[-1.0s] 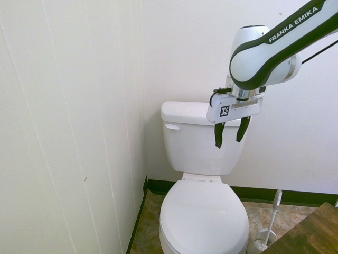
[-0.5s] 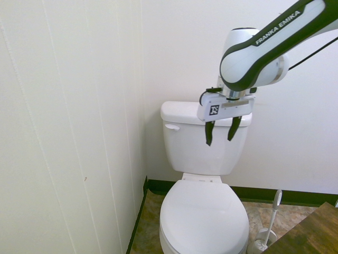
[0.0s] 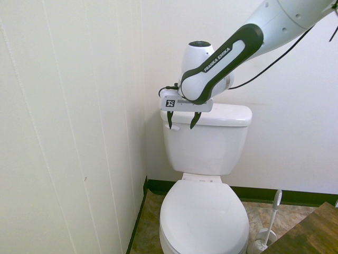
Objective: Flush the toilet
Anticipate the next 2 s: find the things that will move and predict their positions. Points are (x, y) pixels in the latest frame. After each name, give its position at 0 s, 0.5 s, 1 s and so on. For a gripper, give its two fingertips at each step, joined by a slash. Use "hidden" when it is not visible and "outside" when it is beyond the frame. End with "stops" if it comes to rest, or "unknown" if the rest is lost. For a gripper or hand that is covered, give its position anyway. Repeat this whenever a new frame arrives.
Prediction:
robot gripper: (171, 129)/(191, 129) (165, 125)/(182, 125) (167, 121)/(176, 121) (169, 122)/(171, 123) (171, 127)/(172, 127)

